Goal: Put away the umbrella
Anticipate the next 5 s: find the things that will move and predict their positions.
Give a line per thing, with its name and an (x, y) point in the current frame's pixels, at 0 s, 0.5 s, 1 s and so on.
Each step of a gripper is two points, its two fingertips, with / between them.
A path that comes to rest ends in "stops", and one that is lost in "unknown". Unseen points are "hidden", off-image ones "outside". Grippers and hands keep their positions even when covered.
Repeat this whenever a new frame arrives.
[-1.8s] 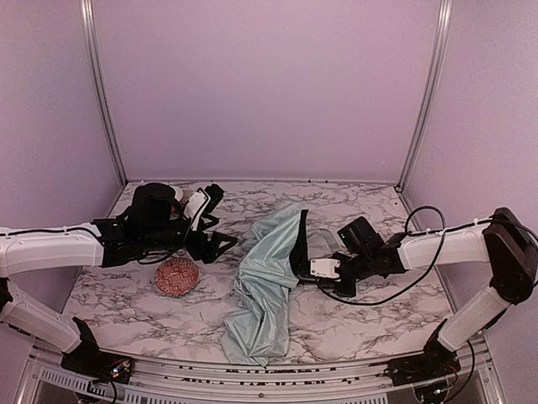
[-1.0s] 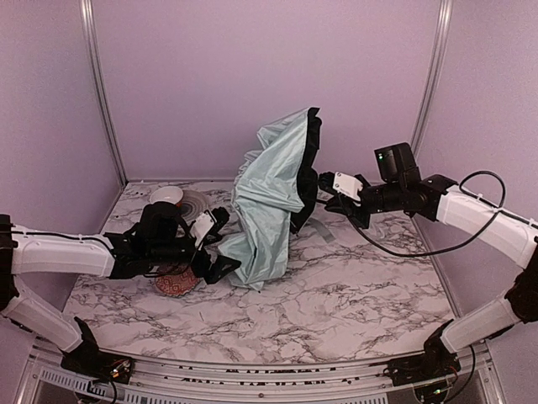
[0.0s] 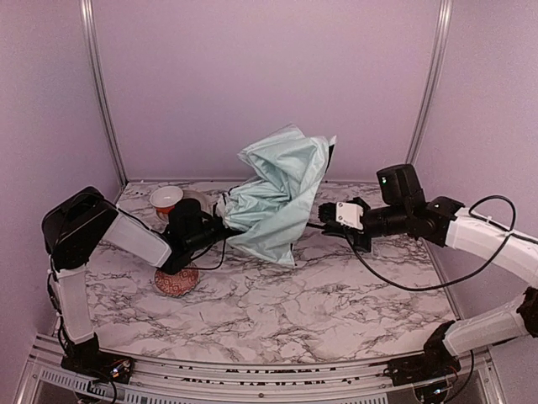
mint green folding umbrella: (281, 198) (281, 264) (280, 299) (275, 304) (271, 303) (268, 299) (262, 297) (265, 299) (269, 299) (269, 298) (276, 282)
robot's left gripper: (254, 211)/(258, 215) (260, 243)/(263, 250) (246, 215)/(261, 243) (211, 177)/(234, 197) (255, 257)/(250, 306) (259, 304)/(255, 330) (254, 270)/(254, 270) (256, 277)/(256, 277) (257, 280)/(257, 280) (257, 281)/(257, 281) (261, 285)/(261, 286)
robot's right gripper: (322, 233)/(322, 231) (321, 298)/(320, 296) (321, 313)/(320, 311) (317, 319)/(316, 318) (308, 314)/(307, 312) (306, 314)/(306, 312) (305, 318)/(305, 316) (308, 321)/(305, 312) (274, 295)/(273, 259) (253, 287)/(253, 287) (267, 244)/(268, 244)

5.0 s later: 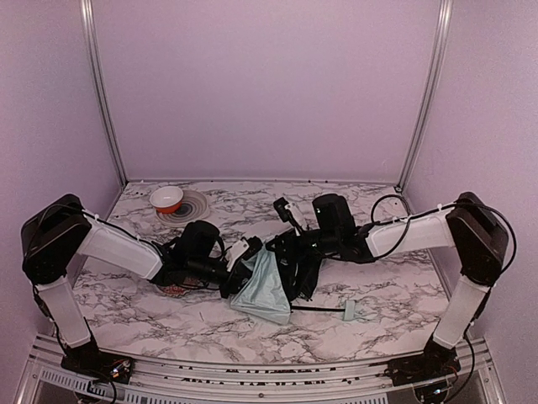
mint green folding umbrella: (277, 280) (287, 263) (287, 256) (285, 261) (279, 269) (274, 278) (271, 278) (272, 279) (271, 281) (268, 283) (264, 277)
robot's left gripper: (261, 285)/(261, 285) (242, 260)/(249, 283) (255, 227)/(262, 250) (268, 250)/(268, 250) (274, 264)/(274, 264) (278, 253)/(278, 253) (261, 263)/(261, 263) (258, 273)/(258, 273) (260, 269)/(260, 269) (277, 270)/(277, 270) (274, 256)/(274, 256)
robot's right gripper: (268, 245)/(268, 245) (264, 228)/(264, 228) (264, 231)/(264, 230) (293, 215)/(299, 209) (310, 255)/(322, 253) (272, 280)/(272, 280) (271, 285)/(272, 285) (292, 244)/(298, 241) (280, 273)/(281, 273) (264, 265)/(264, 265) (255, 267)/(260, 267)

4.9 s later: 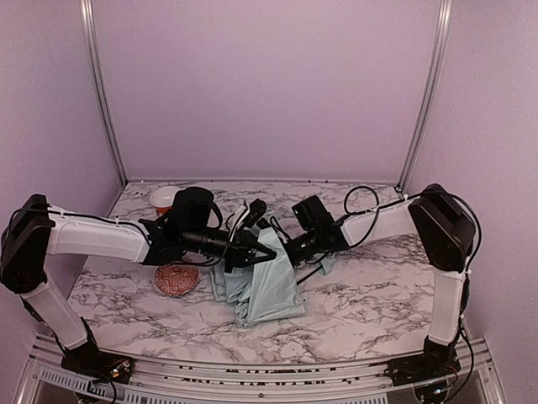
robot's left gripper: (275, 256)/(275, 256) (271, 261)/(271, 261) (271, 240)/(271, 240) (260, 262)/(260, 262) (261, 267)/(261, 267) (262, 267)/(262, 267) (262, 268)/(262, 268) (259, 258)/(262, 262) (235, 215)/(248, 221) (216, 213)/(226, 222) (243, 290)/(241, 325)
robot's right gripper: (255, 271)/(258, 270) (281, 241)/(287, 242) (274, 273)/(277, 273) (276, 274)/(279, 274) (289, 244)/(295, 239) (270, 307)/(265, 274) (264, 296)/(258, 272) (263, 298)/(260, 286) (267, 309)/(264, 297) (264, 315)/(263, 306) (263, 312)/(262, 306)

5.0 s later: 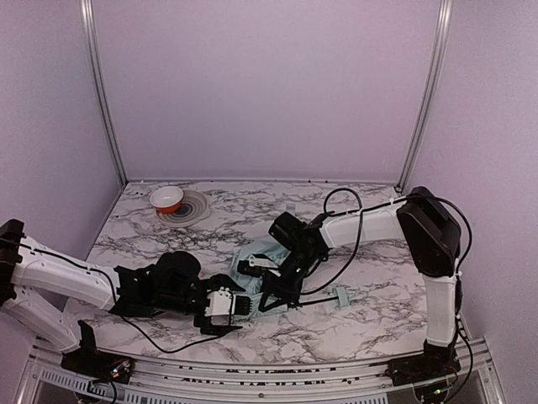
mint green folding umbrella: (269, 279) (269, 279) (275, 279) (277, 284) (276, 288) (277, 294) (282, 290) stops
robot's left gripper: (243, 291)/(241, 326) (252, 295)/(251, 322) (252, 303)/(250, 319) (253, 306)/(252, 318) (256, 307)/(255, 317) (258, 318)/(258, 326) (264, 317)/(264, 324) (267, 317)/(268, 322) (269, 320)/(270, 324) (268, 321)/(269, 325) (239, 279)/(244, 294)
robot's right gripper: (263, 312)/(262, 306) (262, 312)/(261, 304) (290, 268)/(293, 261) (296, 281)/(299, 279) (272, 268)/(272, 268) (266, 284)/(267, 284) (292, 233)/(299, 230) (306, 290)/(312, 263) (294, 328)/(293, 289) (292, 320)/(291, 307) (289, 318)/(288, 310)

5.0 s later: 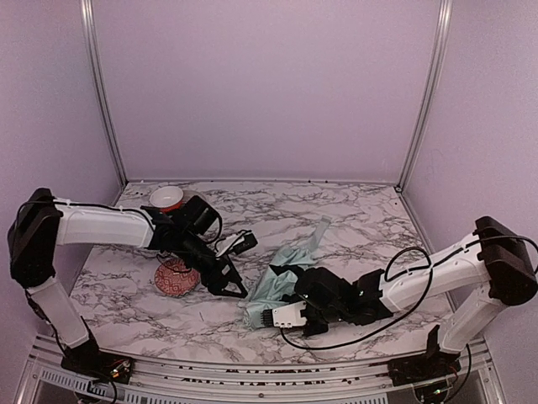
mint green folding umbrella: (284, 288) (277, 287) (276, 290) (274, 291) (274, 292) (274, 291) (275, 284) (281, 296) (277, 294) (265, 284) (262, 282)
robot's left gripper: (240, 283)/(246, 297) (239, 286)/(239, 316) (251, 293)/(247, 327) (252, 305)/(250, 319) (251, 308)/(250, 320) (252, 308)/(250, 320) (256, 304)/(255, 315) (260, 313)/(259, 323) (268, 320)/(268, 329) (249, 297)/(250, 306) (249, 298)/(250, 306)
robot's right gripper: (290, 319)/(289, 310) (277, 317)/(277, 311) (271, 321)/(271, 316) (274, 321)/(274, 310) (300, 243)/(307, 236) (281, 269)/(290, 269) (263, 243)/(263, 243) (265, 255)/(266, 255) (288, 212)/(298, 210) (308, 269)/(312, 253) (304, 293)/(305, 270)

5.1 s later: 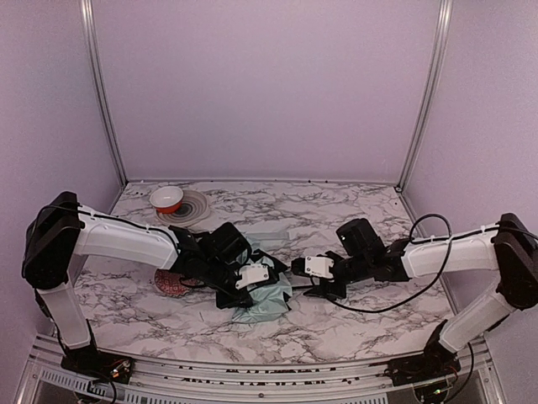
mint green folding umbrella: (262, 282) (254, 264) (255, 250) (262, 267) (268, 282) (268, 287) (265, 285) (269, 280) (281, 275) (286, 282) (287, 284)
robot's left gripper: (249, 298)/(250, 306) (242, 261)/(243, 270) (244, 253)/(245, 262) (249, 289)/(251, 296) (253, 297)/(254, 304) (252, 299)/(253, 316) (244, 291)/(244, 321) (254, 291)/(257, 305) (260, 295)/(260, 296) (260, 297)/(260, 298) (239, 264)/(247, 296)
robot's right gripper: (305, 294)/(305, 274) (301, 264)/(301, 262) (300, 255)/(300, 249) (300, 277)/(303, 250) (279, 308)/(278, 284) (278, 293)/(278, 293) (277, 291)/(277, 291) (268, 276)/(268, 276) (268, 255)/(268, 255) (278, 262)/(278, 262) (276, 275)/(276, 275)

